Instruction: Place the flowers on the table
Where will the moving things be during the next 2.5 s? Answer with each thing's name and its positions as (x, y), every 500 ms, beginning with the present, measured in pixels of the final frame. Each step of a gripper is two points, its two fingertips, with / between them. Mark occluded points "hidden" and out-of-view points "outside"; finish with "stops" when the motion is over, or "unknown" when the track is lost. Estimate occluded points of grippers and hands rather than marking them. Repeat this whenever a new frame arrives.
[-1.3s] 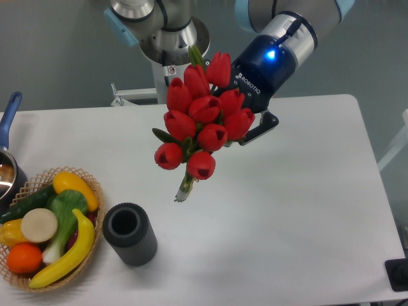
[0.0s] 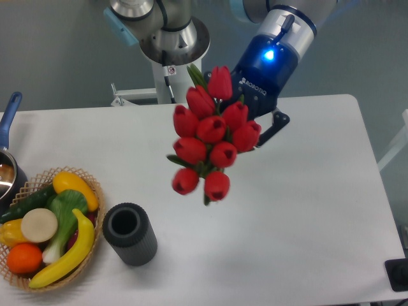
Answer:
red tulip bouquet: (214, 136) (237, 153) (261, 171) (265, 197) (297, 220) (306, 224)
gripper: (226, 164)/(198, 147) (266, 172)/(239, 165) (281, 165)/(257, 162) (283, 166)/(262, 165) (281, 176)/(261, 174) (296, 177)/(260, 170)

